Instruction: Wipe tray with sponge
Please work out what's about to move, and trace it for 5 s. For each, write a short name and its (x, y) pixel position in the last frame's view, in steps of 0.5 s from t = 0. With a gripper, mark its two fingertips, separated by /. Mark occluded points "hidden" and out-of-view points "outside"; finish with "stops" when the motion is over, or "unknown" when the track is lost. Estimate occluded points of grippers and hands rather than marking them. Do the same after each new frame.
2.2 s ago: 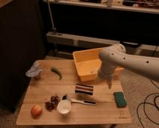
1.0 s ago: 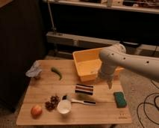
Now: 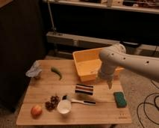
robot's right gripper: (94, 82)/(109, 87) (94, 82)/(109, 87) (95, 83)/(110, 87) (98, 84)/(114, 86) (99, 84)/(116, 85) (105, 84)/(119, 77) (105, 84)/(119, 77) (111, 82)/(125, 77) (112, 80)/(127, 77) (112, 79)/(127, 77) (113, 79)/(129, 78)

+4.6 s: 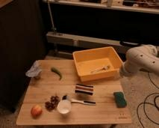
robot's right gripper: (112, 79)/(127, 77) (113, 80)/(129, 78) (115, 82)/(130, 81) (114, 84)/(129, 82) (113, 86)/(127, 83) (112, 87)/(126, 83) (111, 88)/(124, 85) (110, 88)/(123, 86) (109, 91)/(123, 88) (110, 95)/(122, 93) (109, 99)/(122, 97)

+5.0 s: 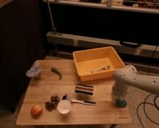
robot's right gripper: (109, 99)/(122, 97) (108, 100)/(125, 97) (108, 100)/(126, 97) (110, 98)/(127, 96) (112, 97)/(129, 95) (112, 97)/(129, 94) (112, 96)/(129, 94) (111, 97)/(128, 95) (109, 97)/(126, 95) (110, 98)/(125, 96) (115, 98)/(120, 97)

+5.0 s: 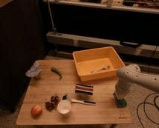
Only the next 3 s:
robot's right gripper: (115, 98)/(120, 97) (117, 98)/(119, 97) (117, 97)/(120, 97) (112, 97)/(124, 95) (111, 98)/(125, 95) (111, 98)/(125, 96) (112, 99)/(125, 97)

